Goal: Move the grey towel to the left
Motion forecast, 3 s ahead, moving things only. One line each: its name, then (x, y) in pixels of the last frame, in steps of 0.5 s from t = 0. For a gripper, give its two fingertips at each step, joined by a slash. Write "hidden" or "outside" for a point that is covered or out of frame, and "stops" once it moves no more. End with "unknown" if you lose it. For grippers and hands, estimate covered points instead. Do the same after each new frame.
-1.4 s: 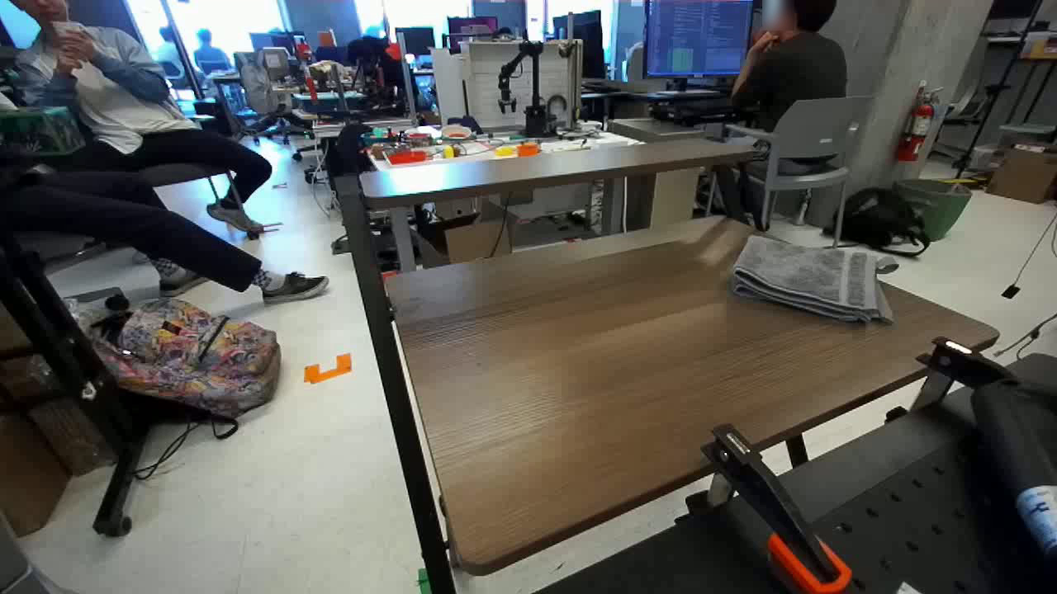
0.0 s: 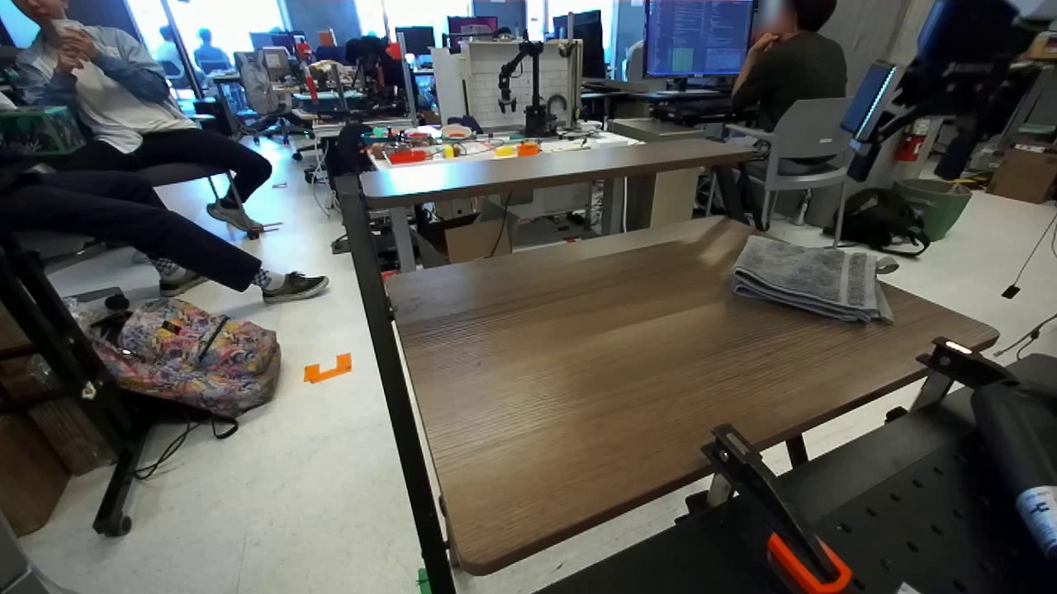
grey towel: (811, 279) (811, 279) (811, 279) (760, 282) (702, 285) (634, 284) (624, 280)
robot gripper: (856, 180)/(943, 178) (812, 234)/(896, 236) (792, 271)/(872, 271) (734, 284)/(809, 283) (669, 294)/(740, 292) (601, 290)/(672, 288) (578, 252)/(651, 251)

